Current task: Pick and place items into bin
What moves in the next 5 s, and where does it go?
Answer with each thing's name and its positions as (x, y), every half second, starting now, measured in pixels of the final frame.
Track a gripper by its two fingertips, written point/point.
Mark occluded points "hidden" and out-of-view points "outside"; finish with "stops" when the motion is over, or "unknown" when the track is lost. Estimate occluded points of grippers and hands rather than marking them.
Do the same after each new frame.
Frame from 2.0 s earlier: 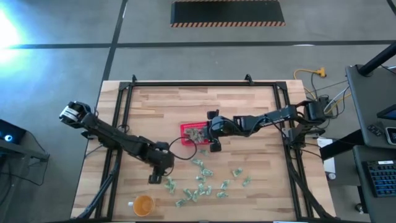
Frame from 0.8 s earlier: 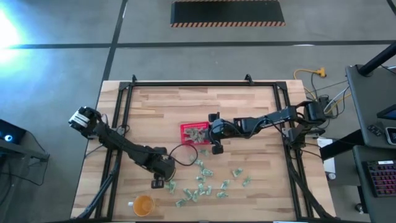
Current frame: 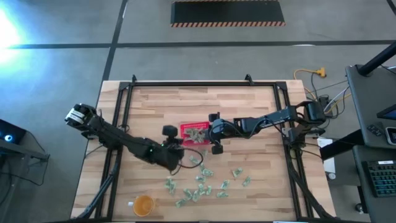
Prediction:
green wrapped candy: (237, 172) (237, 172) (237, 172) (237, 172) (237, 172) hidden hidden hidden (211, 140) (204, 133) (202, 133)
robot's left gripper: (184, 138)/(184, 138) (191, 128)/(191, 128) (194, 128)/(194, 131) (195, 128)/(194, 135) (195, 129)/(194, 135) (195, 129)/(195, 135) (195, 129)/(194, 135) (191, 130)/(190, 137) (178, 142)/(178, 149) (183, 156)/(182, 163) (187, 157)/(186, 164)
robot's right gripper: (203, 137)/(203, 134) (207, 145)/(207, 142) (219, 153)/(219, 150) (229, 164)/(229, 161) (235, 173)/(234, 169) (238, 176)/(236, 170) (235, 169)/(235, 168) (228, 162)/(228, 162) (206, 139)/(206, 139) (201, 128)/(201, 128) (200, 128)/(200, 125)

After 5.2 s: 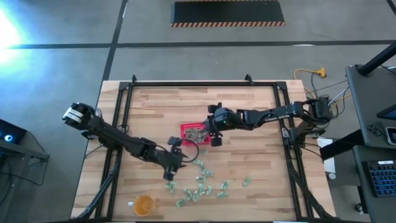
green wrapped candy: (196, 162) (196, 162) (196, 161) (195, 151) (195, 143) (194, 139) (193, 136) stops
green wrapped candy: (207, 173) (207, 173) (207, 173) (207, 173) (207, 173) (207, 172) (207, 172) (207, 170) (208, 157) (203, 139) (197, 130)
robot's left gripper: (188, 158)/(187, 164) (193, 157)/(191, 163) (194, 158)/(194, 160) (192, 156)/(192, 156) (192, 136)/(192, 136) (191, 130)/(191, 133) (190, 125)/(191, 131) (184, 126)/(185, 132) (180, 140)/(180, 147) (180, 157)/(178, 164) (177, 165)/(176, 171)
robot's right gripper: (201, 131)/(201, 126) (204, 139)/(203, 135) (207, 141)/(206, 138) (213, 150)/(212, 147) (214, 161)/(213, 159) (210, 171)/(208, 167) (209, 174)/(208, 168) (210, 171)/(210, 170) (210, 159)/(210, 159) (202, 132)/(202, 132) (199, 130)/(199, 126)

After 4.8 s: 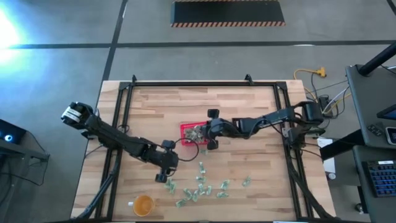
green wrapped candy: (168, 183) (168, 183) (168, 183) (168, 182) hidden hidden hidden (195, 136) stops
robot's left gripper: (178, 163)/(176, 169) (173, 171)/(172, 178) (171, 177)/(170, 183) (171, 177)/(169, 182) (171, 178)/(171, 178) (182, 150)/(182, 150) (190, 130)/(190, 130) (195, 127)/(194, 131) stops
robot's right gripper: (200, 128)/(200, 127) (199, 131)/(199, 125) (201, 138)/(200, 133) (202, 142)/(201, 137) (206, 147)/(205, 144) (216, 157)/(215, 153) (229, 164)/(229, 160) (239, 166)/(239, 163) (243, 175)/(243, 172) (245, 187)/(244, 180) (246, 184)/(246, 178)

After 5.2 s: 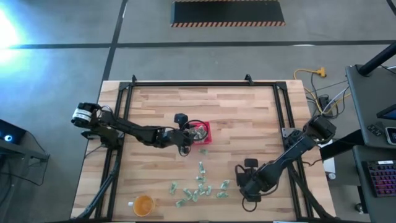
robot's left gripper: (196, 125)/(197, 132) (196, 125)/(196, 132) (196, 126)/(196, 133) (189, 134)/(189, 141) (174, 142)/(175, 149) (175, 148)/(175, 155) (191, 160)/(190, 167) (204, 149)/(203, 156) (205, 148)/(204, 154) (201, 147)/(201, 153) (201, 150)/(200, 153)
robot's right gripper: (246, 183)/(246, 178) (242, 173)/(242, 172) (230, 150)/(230, 150) (221, 133)/(221, 133) (203, 132)/(203, 132) (201, 133)/(201, 132) (205, 134)/(204, 130) (227, 132)/(228, 129) (233, 137)/(233, 134) stops

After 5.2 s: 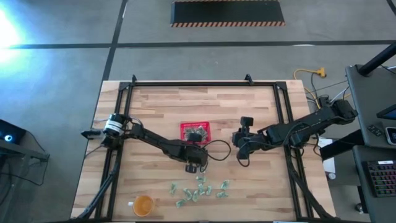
green wrapped candy: (225, 185) (225, 185) (225, 185) (225, 185) (225, 185) (225, 185) (224, 184) (224, 182) (221, 170) (214, 150) (207, 135)
robot's left gripper: (200, 151)/(200, 152) (196, 148)/(196, 148) (186, 128)/(186, 128) (186, 126)/(186, 132) (187, 132)/(187, 139) (187, 132)/(187, 140) (187, 132)/(187, 139) (187, 132)/(187, 140) (185, 134)/(185, 141) (181, 140)/(181, 147) (179, 155)/(177, 162)
robot's right gripper: (233, 136)/(233, 134) (233, 136)/(233, 134) (231, 139)/(232, 137) (227, 166)/(226, 164) (227, 178)/(226, 176) (227, 183)/(226, 177) (226, 185)/(224, 180) (226, 184)/(225, 180) (222, 171)/(222, 170) (209, 145)/(209, 144) (205, 130)/(205, 130)

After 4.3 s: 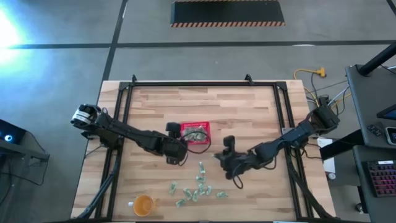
green wrapped candy: (217, 156) (210, 141) (204, 130) (202, 131) stops
robot's left gripper: (183, 137)/(182, 144) (180, 151)/(179, 158) (178, 158)/(177, 165) (178, 178)/(175, 186) (176, 182)/(173, 189) (174, 179)/(172, 187) (180, 181)/(177, 188) (180, 181)/(177, 188) (182, 181)/(178, 188) (184, 184)/(180, 190) (182, 186)/(181, 187)
robot's right gripper: (215, 154)/(215, 153) (206, 133)/(206, 133) (204, 130)/(204, 127) (205, 133)/(205, 128) (207, 138)/(207, 134) stops

